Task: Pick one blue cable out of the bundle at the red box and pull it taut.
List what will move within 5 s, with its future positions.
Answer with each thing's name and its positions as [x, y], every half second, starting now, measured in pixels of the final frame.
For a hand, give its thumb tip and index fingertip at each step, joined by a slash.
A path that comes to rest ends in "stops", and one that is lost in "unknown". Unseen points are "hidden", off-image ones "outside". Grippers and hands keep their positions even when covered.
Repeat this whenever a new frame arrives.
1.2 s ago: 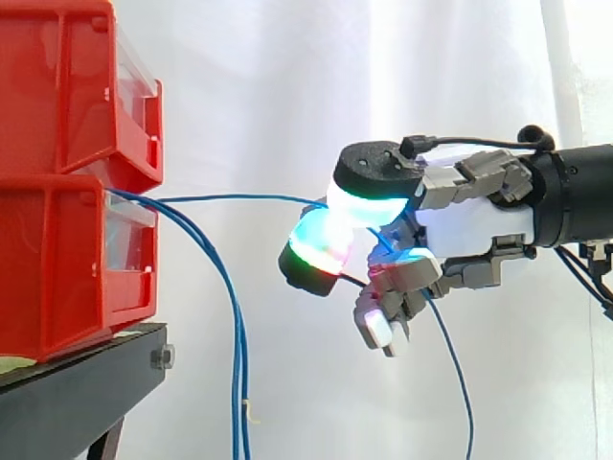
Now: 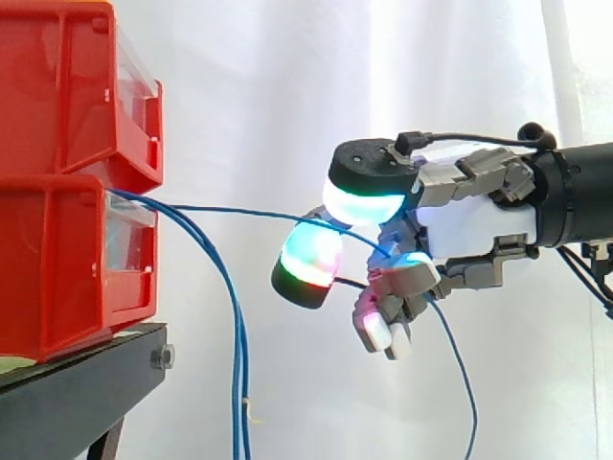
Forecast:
blue cable: [370, 243] [371, 243] [370, 232] [372, 221] [373, 214] [375, 214] [379, 219] [392, 218] [404, 226] [416, 236] [426, 246]
robot hand with glowing fingertips: [356, 207]/[313, 249] [365, 218]/[325, 253] [359, 197]/[329, 245] [357, 179]/[329, 234] [365, 181]/[329, 227] [370, 189]/[331, 225] [373, 200]/[334, 227] [370, 175]/[336, 228] [374, 182]/[342, 234] [380, 200]/[348, 241] [388, 216]/[357, 251]

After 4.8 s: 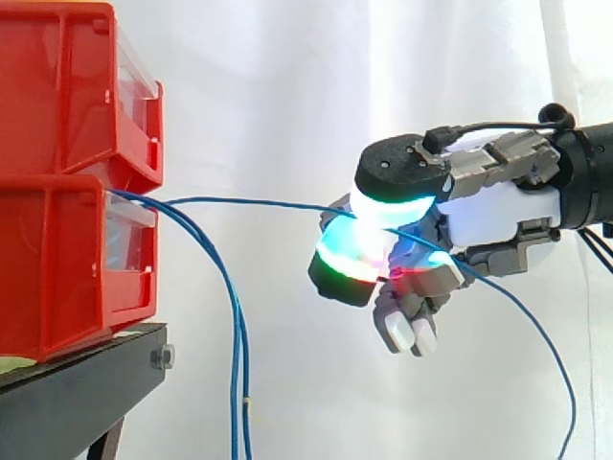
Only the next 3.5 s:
blue cable: [423, 241] [430, 253] [415, 275] [394, 300] [374, 325] stops
robot hand with glowing fingertips: [384, 211]/[352, 245] [394, 224]/[364, 259] [404, 257]/[373, 291] [414, 295]/[380, 329] [424, 333]/[387, 366] stops

